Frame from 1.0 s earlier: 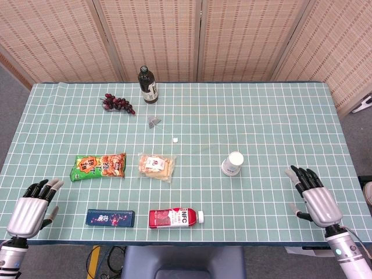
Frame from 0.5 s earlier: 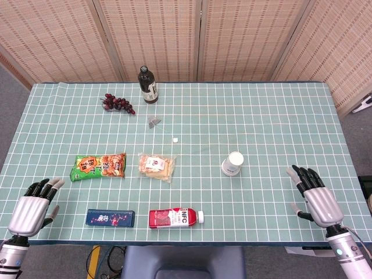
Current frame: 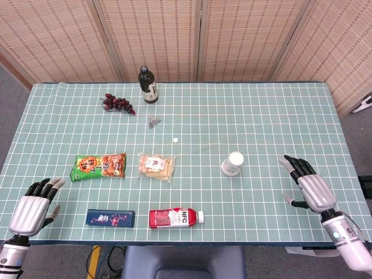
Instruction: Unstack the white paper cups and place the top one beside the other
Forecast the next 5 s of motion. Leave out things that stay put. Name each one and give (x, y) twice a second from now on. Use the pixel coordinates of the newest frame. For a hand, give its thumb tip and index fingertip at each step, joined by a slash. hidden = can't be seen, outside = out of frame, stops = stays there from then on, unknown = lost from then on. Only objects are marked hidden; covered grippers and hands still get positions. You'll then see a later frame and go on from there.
right robot hand: (284, 195)/(279, 159) (261, 182)/(252, 148) (251, 173)/(243, 143) (247, 170)/(238, 145) (242, 170)/(234, 146) (240, 168)/(233, 146) (238, 168)/(231, 148) (237, 167)/(231, 150) (237, 165)/(231, 149) (238, 164)/(232, 148) (241, 166)/(235, 149)

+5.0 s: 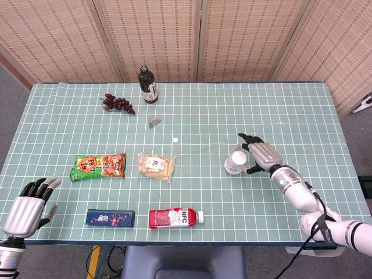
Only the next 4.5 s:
white paper cup: (235, 162) (237, 157) (238, 156) (259, 153) (272, 156) (267, 161) (261, 161) stops
right robot hand: (241, 166)/(235, 149) (243, 162)/(236, 144) (245, 161)/(238, 144) (265, 159)/(259, 141) (278, 162)/(273, 144) (272, 165)/(267, 149) (266, 164)/(261, 146) (272, 165)/(269, 136) (291, 174)/(288, 140) (302, 193)/(301, 159)

